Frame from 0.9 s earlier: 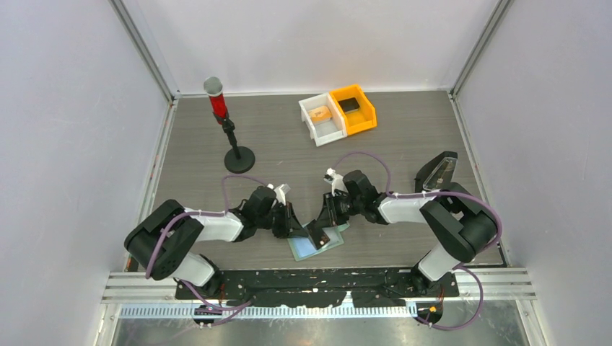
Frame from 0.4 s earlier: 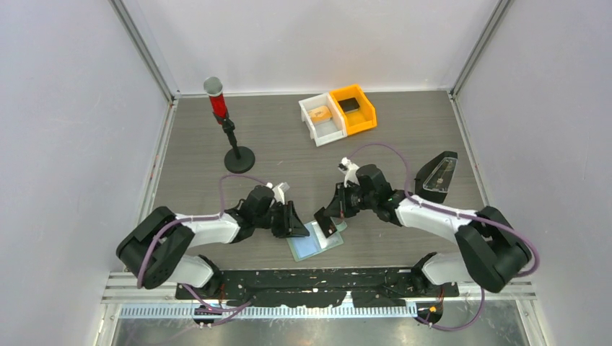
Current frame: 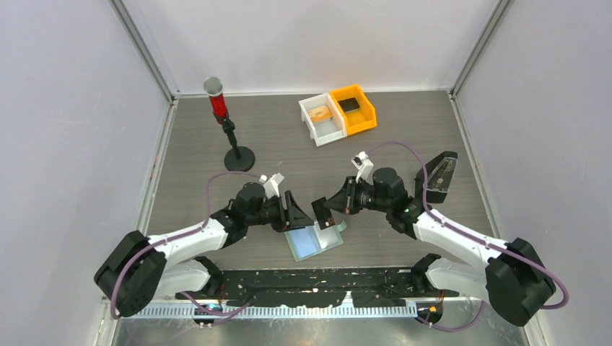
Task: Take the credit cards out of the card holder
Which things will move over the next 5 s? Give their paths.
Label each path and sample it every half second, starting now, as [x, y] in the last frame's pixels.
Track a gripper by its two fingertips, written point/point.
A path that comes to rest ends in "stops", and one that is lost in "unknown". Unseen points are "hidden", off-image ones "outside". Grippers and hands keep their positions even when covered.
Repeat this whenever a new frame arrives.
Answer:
black credit card: [323, 213] [323, 215] [323, 216] [320, 224] [315, 234] [315, 235] [315, 235] [318, 213] [336, 155] [355, 102] [354, 93]
robot's left gripper: [305, 225]/[313, 222] [315, 219]/[318, 216] [319, 220]/[319, 220] [314, 231]/[314, 231] [310, 239]/[310, 239] [310, 240]/[310, 240] [310, 240]/[310, 240] [301, 236]/[310, 239] [280, 229]/[299, 233] [261, 224]/[284, 231] [257, 222]/[280, 229]
robot's right gripper: [325, 204]/[325, 204] [325, 203]/[325, 203] [324, 209]/[326, 209] [326, 214]/[334, 204] [322, 216]/[325, 209] [320, 222]/[323, 216] [321, 222]/[321, 221] [323, 209]/[324, 209] [344, 152]/[344, 152] [367, 93]/[368, 93] [360, 90]/[361, 90]

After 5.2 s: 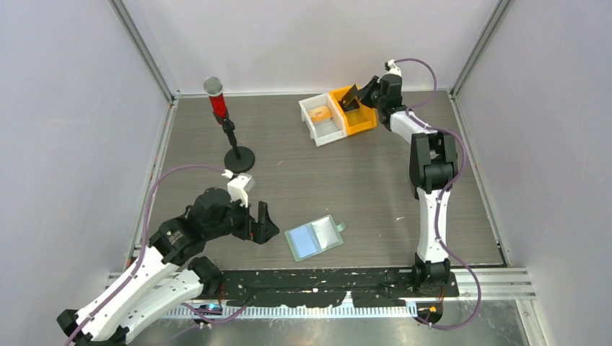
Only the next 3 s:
robot's left gripper: [255, 220]/[279, 229] [251, 217]/[275, 226] [251, 217]/[274, 225] [251, 217]/[275, 225] [252, 217]/[276, 224] [255, 214]/[279, 220] [247, 203]/[272, 206]
robot's right gripper: [356, 94]/[356, 94] [352, 95]/[353, 95] [351, 94]/[354, 96] [351, 96]/[356, 98] [352, 86]/[359, 89] [350, 92]/[367, 98] [341, 144]/[366, 139]

